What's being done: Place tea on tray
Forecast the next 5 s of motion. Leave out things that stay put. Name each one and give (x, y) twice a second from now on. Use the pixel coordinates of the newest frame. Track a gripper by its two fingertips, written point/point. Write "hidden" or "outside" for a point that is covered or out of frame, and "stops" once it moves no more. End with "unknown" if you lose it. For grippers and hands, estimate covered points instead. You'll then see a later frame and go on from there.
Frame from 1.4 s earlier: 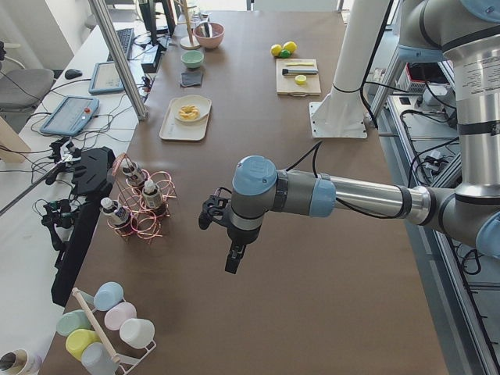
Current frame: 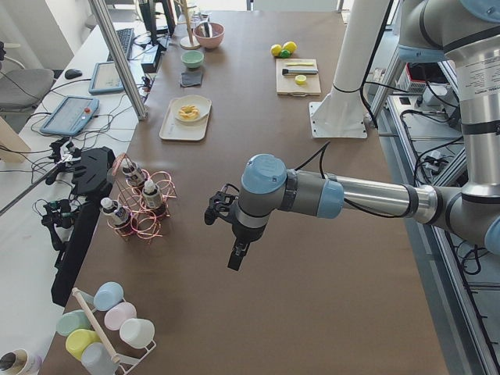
tea bottle with white cap: (155, 201) (155, 201) (155, 201) (155, 201) (155, 201) (155, 201) (155, 201) (155, 201) (155, 201) (155, 199) (165, 180)
robot's left gripper: (234, 267)/(245, 241) (213, 257)/(226, 232) (179, 229)/(191, 205) (165, 204)/(177, 183) (155, 193)/(165, 172) (147, 195)/(157, 175) (140, 196)/(150, 177) (143, 196)/(151, 179) (145, 192)/(148, 184) (136, 185)/(139, 177) (128, 174)/(132, 166)

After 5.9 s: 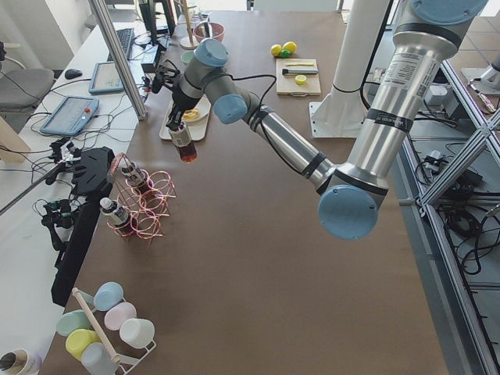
tea bottle with white cap: (183, 143) (215, 110) (229, 107) (240, 105) (248, 106) (250, 108) stops
robot's left gripper: (167, 129)/(169, 122) (203, 97)/(204, 91) (230, 89)/(231, 84) (239, 91)/(240, 86) (243, 93)/(244, 89) (245, 94)/(246, 89) (245, 95)/(247, 88) (242, 94)/(245, 82) (221, 115)/(227, 104) (195, 158)/(205, 144) (184, 187)/(197, 171)
robot's right gripper: (249, 10)/(246, 4) (249, 11)/(246, 5) (249, 11)/(245, 6) (249, 12)/(246, 7) (250, 13)/(247, 7) (250, 13)/(247, 8) (247, 14)/(244, 8) (238, 24)/(236, 20) (233, 42)/(234, 39) (240, 62)/(244, 57) (251, 79)/(254, 72)

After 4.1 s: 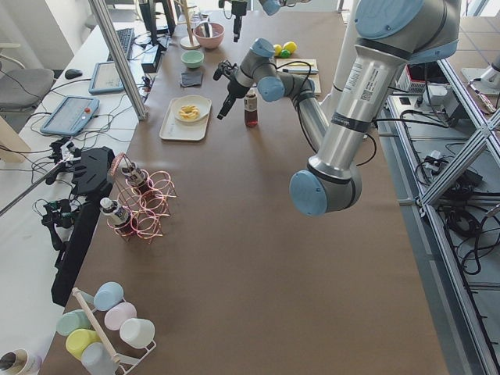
tea bottle with white cap: (251, 109) (251, 109) (251, 109) (251, 109) (251, 109) (251, 109) (251, 109) (243, 105) (224, 103) (200, 109) (184, 114)
robot's left gripper: (219, 119)/(225, 107) (193, 161)/(204, 147) (183, 189)/(197, 173) (185, 197)/(200, 181) (186, 200)/(201, 184) (186, 203)/(200, 186) (186, 204)/(200, 187) stops
robot's right gripper: (234, 44)/(235, 41) (242, 64)/(245, 59) (251, 81)/(254, 74) (248, 92)/(250, 83) (248, 99)/(249, 90) (246, 97)/(247, 90) (247, 96)/(248, 92) (235, 87)/(235, 82) (204, 92)/(205, 88) (180, 99)/(181, 94) (177, 101)/(179, 97)

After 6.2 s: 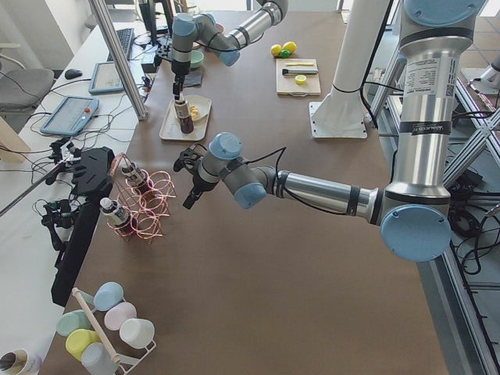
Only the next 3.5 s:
robot's left gripper: (187, 207)/(200, 189) (191, 212)/(201, 190) (196, 227)/(209, 203) (210, 234)/(224, 208) (237, 261)/(247, 232) (250, 280)/(259, 250) (251, 287)/(260, 257) (250, 288)/(259, 258)
robot's right gripper: (175, 100)/(178, 92) (183, 82)/(185, 72) (209, 59)/(209, 51) (236, 29)/(232, 21) (250, 3)/outside outside stops

